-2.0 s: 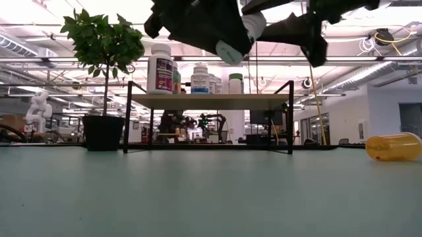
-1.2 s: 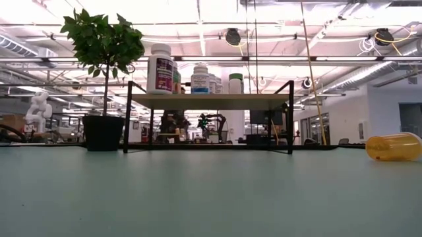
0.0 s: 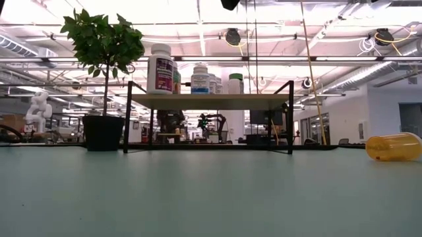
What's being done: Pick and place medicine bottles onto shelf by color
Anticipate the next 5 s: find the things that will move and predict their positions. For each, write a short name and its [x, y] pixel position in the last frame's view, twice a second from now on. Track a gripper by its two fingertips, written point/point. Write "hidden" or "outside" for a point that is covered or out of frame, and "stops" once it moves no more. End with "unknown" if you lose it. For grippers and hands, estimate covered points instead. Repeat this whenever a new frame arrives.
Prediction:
small white bottle with red label: hidden hidden [250, 24] [243, 51] [236, 80] stops
orange pill bottle with white cap: [396, 147] [396, 147] [396, 147] [396, 147] [396, 147] [396, 147] [396, 147] [396, 147] [397, 147] [399, 146] [372, 117]
robot's left gripper: outside outside [246, 57]/[256, 39] [214, 75]/[226, 73] [205, 67]/[217, 65] [202, 69]/[213, 67] [204, 73]/[218, 73] [212, 101]/[224, 106] [213, 104]/[226, 109] [212, 105]/[224, 110] [212, 104]/[223, 110]
robot's right gripper: outside outside outside [243, 40]/[246, 43] [232, 74]/[236, 77] [235, 60]/[241, 65] [318, 50]/[316, 60] [411, 118]/[390, 119] [400, 131]/[377, 130] [396, 145]/[379, 143] [340, 117]/[341, 128]

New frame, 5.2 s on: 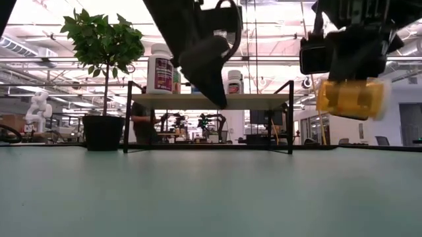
orange pill bottle with white cap: [353, 98] [355, 64] [343, 81] [337, 63] [332, 45] [318, 46] [305, 47] hidden hidden hidden hidden
robot's left gripper: [216, 101]/[224, 108] [304, 53]/[314, 52] [319, 58]/[333, 54] [317, 64]/[326, 60] [312, 46]/[323, 36] [296, 51]/[307, 37] [291, 40]/[303, 27] [247, 51]/[256, 41] outside outside outside
robot's right gripper: [330, 82]/[331, 106] [337, 40]/[323, 71] [334, 52]/[314, 80] [329, 41]/[308, 70] [340, 13]/[297, 48] outside outside [316, 3]/[299, 6] outside outside outside

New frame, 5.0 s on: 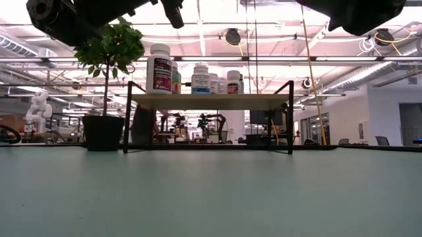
orange pill bottle with white cap: hidden hidden hidden [257, 11] [265, 34] [265, 71] [261, 86] stops
robot's left gripper: outside outside [218, 18]/outside [214, 56]/[220, 24] [213, 62]/[220, 31] [213, 64]/[220, 33] [213, 65]/[220, 34] [204, 56]/[209, 27] [182, 13]/outside outside outside
robot's right gripper: outside outside outside outside [265, 22]/[268, 24] [261, 66]/[264, 68] [259, 77]/[263, 79] [257, 65]/[263, 69] [277, 6]/[276, 19] outside/[286, 12] [313, 4]/[294, 25]

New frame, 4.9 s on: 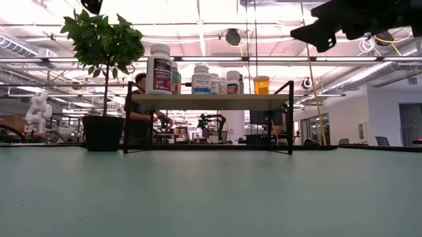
robot's left gripper: outside [120, 18]/[120, 18] [107, 48]/[107, 48] [101, 71]/[101, 71] [103, 83]/[103, 83] [93, 73]/[93, 73] [99, 42]/[99, 42] [97, 41]/[97, 41] [102, 59]/[102, 59] [100, 53]/[100, 53] [100, 52]/[100, 52]
robot's right gripper: [310, 12]/[292, 31] outside/[306, 7] [323, 10]/[322, 11] [330, 22]/[330, 22] [339, 17]/[339, 17] [339, 19]/[339, 19] [328, 28]/[328, 28] [334, 15]/[334, 15] [334, 19]/[334, 19] [334, 18]/[334, 18] [326, 28]/[326, 28]

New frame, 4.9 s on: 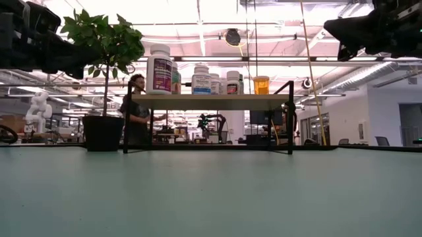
robot's left gripper: [100, 55]/[100, 55] [99, 46]/[99, 46] [94, 34]/[94, 34] stops
robot's right gripper: [327, 30]/[327, 30] [339, 27]/[339, 27] [347, 27]/[347, 27] [345, 49]/[345, 49] [345, 57]/[345, 57] stops

